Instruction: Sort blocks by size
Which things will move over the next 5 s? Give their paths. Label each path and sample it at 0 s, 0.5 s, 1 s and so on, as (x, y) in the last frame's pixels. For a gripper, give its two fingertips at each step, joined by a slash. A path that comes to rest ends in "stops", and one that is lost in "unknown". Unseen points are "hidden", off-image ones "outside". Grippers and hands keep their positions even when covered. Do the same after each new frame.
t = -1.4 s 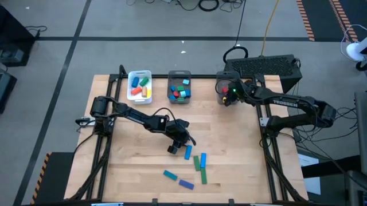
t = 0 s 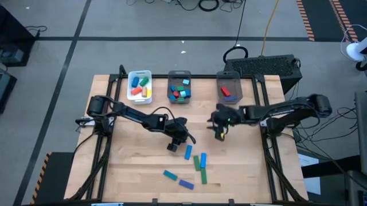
blue rectangular block: (203, 160) (203, 160) (203, 160) (203, 160) (202, 161) hidden hidden hidden hidden hidden (227, 83)
robot's left gripper: (188, 136)/(186, 142) (186, 136)/(184, 142) (184, 136)/(183, 143) (182, 139)/(181, 146) stops
robot's right gripper: (207, 127)/(207, 122) (204, 152)/(201, 146) (206, 160)/(202, 156) (206, 161)/(201, 159) (206, 158)/(203, 156) (212, 146)/(209, 144) (217, 127)/(215, 124) (222, 103)/(222, 100) (227, 84)/(229, 81) (228, 83)/(231, 81) (226, 88)/(228, 86)

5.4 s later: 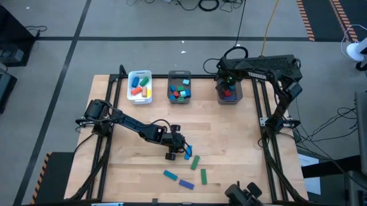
teal rectangular block: (170, 175) (170, 175) (170, 175) (170, 175) (170, 175) (170, 175) (170, 175) (171, 175) (172, 175) (172, 175) (176, 167)
robot's left gripper: (182, 141)/(181, 148) (183, 141)/(182, 148) (183, 137)/(183, 143) (182, 140)/(181, 146) (184, 143)/(182, 150) (183, 142)/(182, 149) (170, 157)/(166, 163) (170, 169)/(166, 175) (170, 172)/(166, 178) (170, 172)/(169, 174) (178, 159)/(177, 161)
robot's right gripper: (224, 87)/(228, 84) (226, 85)/(230, 81) (217, 100)/(219, 94) (207, 119)/(207, 113) (201, 142)/(199, 136) (195, 150)/(192, 144) (191, 149)/(188, 143) (189, 149)/(187, 143) (192, 151)/(189, 145) stops

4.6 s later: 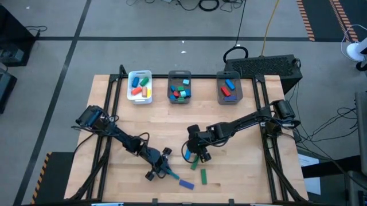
teal rectangular block: (173, 175) (176, 165) (180, 156) (184, 146) hidden hidden hidden hidden hidden (226, 84) (226, 84)
robot's left gripper: (170, 171)/(169, 173) (179, 155)/(179, 158) (183, 149)/(183, 151) (185, 147)/(184, 149) (184, 143)/(184, 150) (183, 143)/(183, 150) (182, 143)/(181, 150) (181, 142)/(180, 148) stops
robot's right gripper: (192, 151)/(189, 144) (191, 154)/(190, 148) (188, 155)/(187, 148) (188, 150)/(188, 148) (197, 137)/(197, 135) (206, 114)/(206, 113) (220, 95)/(221, 94) (226, 85)/(226, 85) (226, 86)/(228, 85) (225, 83)/(229, 80) (214, 92)/(217, 89)

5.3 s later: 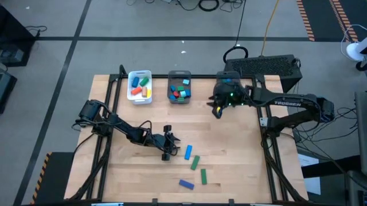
blue rectangular block: (188, 152) (188, 152) (188, 152) (188, 153) (187, 154) (187, 154) (189, 144) (194, 124) (207, 100) (223, 88) (228, 86)
robot's left gripper: (180, 141)/(180, 147) (179, 143)/(178, 150) (175, 136)/(174, 143) stops
robot's right gripper: (206, 103)/(209, 99) (193, 129)/(192, 123) (186, 144)/(184, 140) (189, 149)/(185, 146) (190, 154)/(185, 150) (189, 153)/(186, 150) (194, 147)/(192, 144) (197, 127)/(196, 124) (210, 99)/(210, 96) (224, 90)/(226, 88) (228, 88)/(230, 87)

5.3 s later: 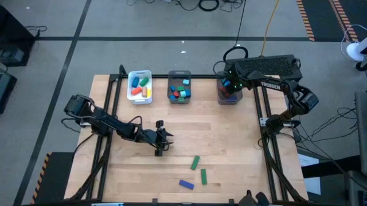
robot's left gripper: (173, 136)/(173, 143) (173, 136)/(173, 143) (174, 136)/(173, 143) (174, 140)/(173, 147) (173, 155)/(170, 161) (174, 171)/(170, 177) (181, 177)/(174, 187) (184, 176)/(177, 187) (185, 174)/(180, 186) (183, 177)/(180, 185) (184, 181)/(182, 188)
robot's right gripper: (227, 90)/(230, 88) (226, 90)/(230, 86) (221, 83)/(225, 80) (209, 100)/(210, 95) (199, 136)/(199, 130) (198, 148)/(200, 142) (199, 154)/(201, 149) (199, 154)/(201, 149) (200, 157)/(202, 151) stops

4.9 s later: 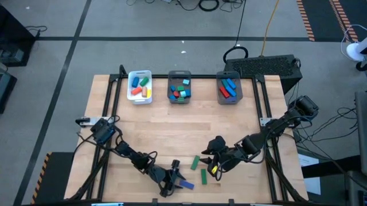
purple rectangular block: (186, 184) (188, 181) (191, 168) (193, 165) (194, 163) (195, 160) (200, 146) (210, 116) hidden hidden (228, 87)
robot's left gripper: (185, 181)/(182, 188) (185, 177)/(184, 182) (189, 165)/(189, 170) (191, 163)/(191, 167) (191, 161)/(191, 166) (191, 159)/(191, 168) (188, 158)/(188, 168) stops
robot's right gripper: (200, 160)/(202, 154) (197, 163)/(199, 156) (192, 171)/(192, 164) (191, 170)/(190, 159) (191, 169)/(191, 162) (191, 166)/(191, 162) (195, 149)/(196, 145) (207, 118)/(209, 115) (221, 93)/(223, 91) (226, 86)/(228, 84) (223, 90)/(226, 88)

